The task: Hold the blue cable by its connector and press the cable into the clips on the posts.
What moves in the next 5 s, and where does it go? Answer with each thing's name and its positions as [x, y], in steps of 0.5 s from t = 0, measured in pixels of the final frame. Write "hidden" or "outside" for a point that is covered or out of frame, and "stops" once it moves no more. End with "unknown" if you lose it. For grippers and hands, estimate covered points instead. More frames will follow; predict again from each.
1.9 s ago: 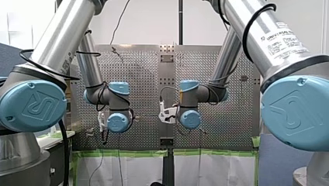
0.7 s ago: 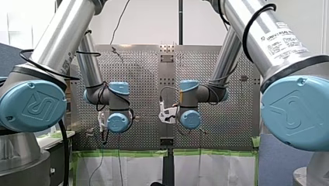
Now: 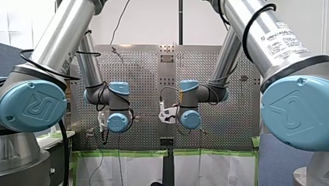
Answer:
blue cable: [119, 153] [119, 153] [119, 153] [119, 153] [118, 154] [117, 154] [116, 153] [116, 151] [121, 145] [123, 139] [120, 133]
robot's left gripper: [129, 113] [129, 113] [129, 113] [129, 113] [129, 113] [129, 114] [128, 108] [127, 106] [131, 102] [132, 95] [125, 86]
robot's right gripper: [175, 110] [175, 110] [175, 110] [175, 110] [174, 121] [174, 121] [174, 121] [172, 115] [170, 104] [172, 89] [173, 75]

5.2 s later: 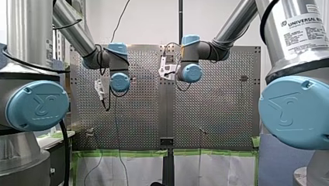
blue cable: [118, 131] [115, 122] [110, 117] [104, 113] [99, 111] [102, 111] stops
robot's left gripper: [123, 80] [120, 67] [115, 52] [107, 44] [102, 41] [104, 47] [106, 50] [105, 53] [104, 50] [102, 50] [101, 51]
robot's right gripper: [172, 74] [171, 69] [167, 69] [162, 58] [159, 52] [158, 49] [156, 51] [156, 49] [155, 48] [153, 48] [155, 50]

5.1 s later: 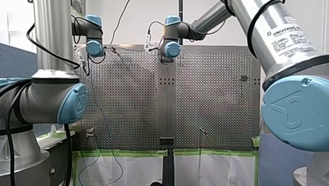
blue cable: [103, 112] [104, 113] [107, 113] [111, 113] [111, 113] [113, 113] [114, 113] [115, 112] [115, 111] [117, 111] [118, 110]
robot's left gripper: [100, 51] [100, 53] [101, 52] [102, 53] [102, 55] [103, 55] [103, 57] [104, 54] [104, 57] [108, 51] [110, 49]
robot's right gripper: [156, 50] [157, 51] [161, 51] [164, 53] [165, 51] [164, 52] [164, 52] [165, 52] [165, 53] [165, 55] [165, 56]

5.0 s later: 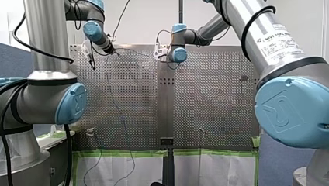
robot's left gripper: [110, 49] [108, 46] [111, 47] [111, 48] [111, 48] [111, 48] [119, 50] [120, 50] [123, 49] stops
robot's right gripper: [165, 56] [165, 57] [167, 58] [168, 60] [167, 62] stops

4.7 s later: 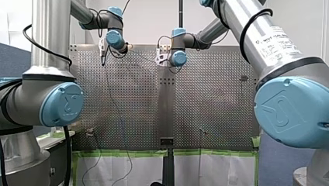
blue cable: [118, 110] [118, 110] [115, 108] [112, 106] [109, 103] [105, 100] [102, 96] [100, 93] [100, 91] [104, 90] [108, 90]
robot's left gripper: [124, 49] [124, 49] [128, 59] [133, 71] [136, 81] [140, 95] [143, 100] [149, 107] [156, 116] [164, 122] [175, 128]
robot's right gripper: [168, 63] [167, 63] [167, 67] [169, 78] [172, 85] [175, 93] [178, 101] [184, 123] [196, 138] [206, 142] [213, 135]

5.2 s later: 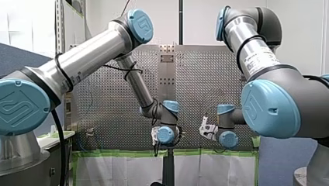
blue cable: [109, 89] [113, 89] [116, 90] [119, 90] [120, 90] [121, 89] stops
robot's left gripper: [179, 131] [183, 131] [187, 133] [185, 132] [183, 132] [186, 136] [188, 130] [191, 136] [191, 134] [191, 132] [192, 124]
robot's right gripper: [213, 131] [220, 130] [224, 137] [226, 137] [228, 136] [230, 132] [233, 128] [234, 127] [234, 126] [234, 125] [233, 122]

